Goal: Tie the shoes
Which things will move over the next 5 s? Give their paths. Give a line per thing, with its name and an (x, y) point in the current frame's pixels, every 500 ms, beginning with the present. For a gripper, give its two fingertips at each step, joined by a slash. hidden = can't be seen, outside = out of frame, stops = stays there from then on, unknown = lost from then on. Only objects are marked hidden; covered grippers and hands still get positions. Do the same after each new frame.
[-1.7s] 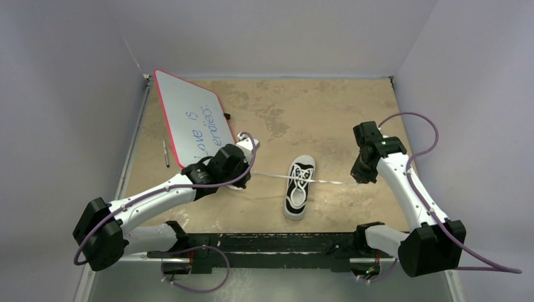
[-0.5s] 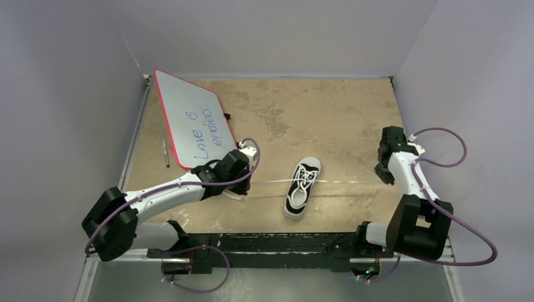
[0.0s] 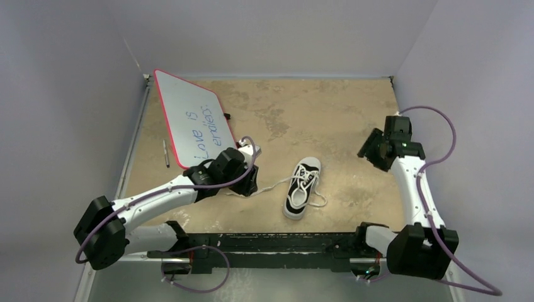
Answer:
white shoelace: (300, 182) (295, 183) (291, 184) (291, 184) (290, 183) (290, 183) (291, 182) (291, 180) (293, 178) (296, 176) (298, 175)
robot's left gripper: (250, 185)/(257, 188) (278, 171)/(286, 175) (267, 173)/(277, 178) (265, 177)/(275, 183) (265, 169)/(275, 175) (262, 185)/(273, 191) (265, 184)/(269, 186) (251, 182)/(252, 182) (247, 181)/(247, 181) (258, 180)/(259, 180) (275, 171)/(276, 171)
robot's right gripper: (360, 156)/(374, 164) (317, 152)/(327, 163) (297, 157)/(310, 167) (313, 182)/(331, 184) (303, 185)/(314, 185) (307, 184)/(307, 184) (311, 182)/(311, 182) (325, 175)/(325, 175) (340, 174)/(340, 174) (341, 164)/(341, 164) (329, 162)/(329, 162)

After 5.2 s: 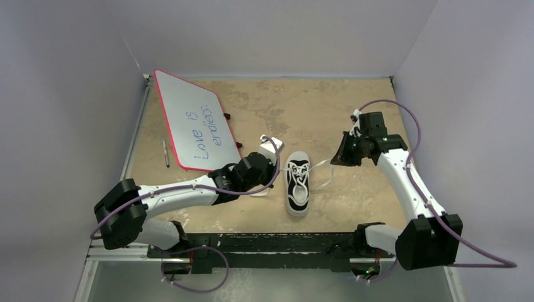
robot's left gripper: (278, 170)/(278, 171) (278, 176)/(278, 177) (284, 172)/(285, 173) (282, 173)/(283, 174) (287, 170)/(287, 170) (291, 170)/(291, 171) (291, 176)/(291, 177) (293, 177)/(294, 178) stops
robot's right gripper: (333, 162)/(333, 162) (334, 177)/(346, 182) (328, 188)/(339, 193) (332, 184)/(332, 184) (316, 125)/(316, 125) (268, 150)/(268, 150) (261, 177)/(261, 177) (262, 174)/(270, 175) (293, 141)/(307, 141) (298, 172)/(310, 172) (297, 175)/(305, 176)

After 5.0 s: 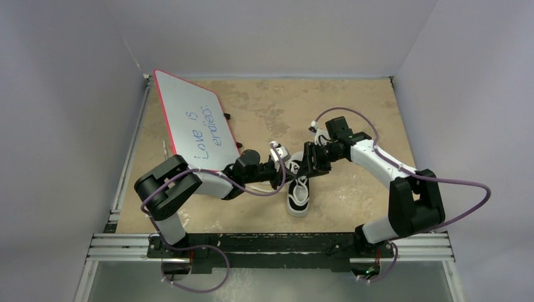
robot's left gripper: (296, 176)/(296, 177) (291, 175)/(293, 179) (266, 159)/(276, 166) (261, 168)/(270, 174) (263, 175)/(266, 178) (264, 174)/(264, 175) (275, 185)/(276, 185) (304, 193)/(305, 194) (319, 189)/(319, 190) (321, 190)/(325, 193) (286, 171)/(294, 177)
robot's right gripper: (297, 175)/(305, 176) (302, 175)/(302, 175) (301, 176)/(301, 176) (300, 172)/(300, 172) (300, 171)/(300, 171) (298, 168)/(298, 168) stops

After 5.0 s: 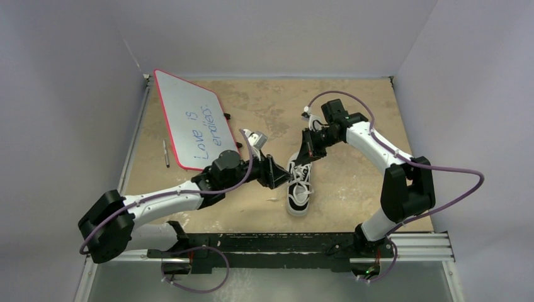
robot's left gripper: (284, 169)/(293, 176) (288, 168)/(295, 176) (294, 166)/(301, 175) (301, 166)/(301, 167) (294, 165)/(295, 166) (295, 165)/(296, 165) (297, 165)/(297, 165) (297, 165)/(298, 166) (293, 168)/(293, 169) (290, 170)/(290, 170) (288, 169)/(288, 169)
robot's right gripper: (296, 163)/(296, 163) (295, 164)/(295, 164) (295, 165)/(295, 165) (295, 164)/(295, 164) (312, 163)/(326, 168) (309, 183)/(315, 188) (304, 187)/(308, 192) (302, 188)/(302, 188) (319, 194)/(321, 194) (306, 172)/(315, 170) (296, 179)/(300, 175)

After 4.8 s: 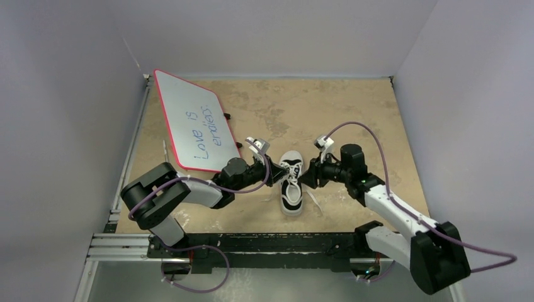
robot's left gripper: (288, 169)/(289, 170) (288, 169)/(288, 170) (289, 170)/(290, 171) (288, 172)/(289, 172) (287, 170)/(288, 171) (285, 179)/(285, 180) (279, 189)/(281, 191) (273, 192)/(278, 199) (266, 184)/(277, 194) (278, 174)/(287, 179) (283, 178)/(285, 179)
robot's right gripper: (298, 178)/(303, 174) (295, 179)/(297, 177) (298, 176)/(298, 176) (291, 180)/(291, 180) stops

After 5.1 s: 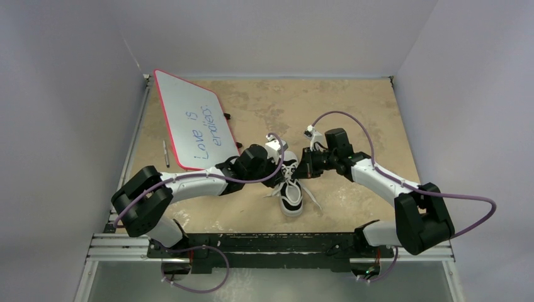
robot's right gripper: (292, 176)/(292, 176) (288, 172)/(288, 172) (288, 172)/(288, 172) (288, 172)/(288, 172) (288, 172)/(288, 172) (288, 171)/(291, 170) (292, 162)/(293, 162) (286, 170)/(286, 170) (285, 173)/(286, 171) (285, 174)/(285, 174) (290, 173)/(290, 172)

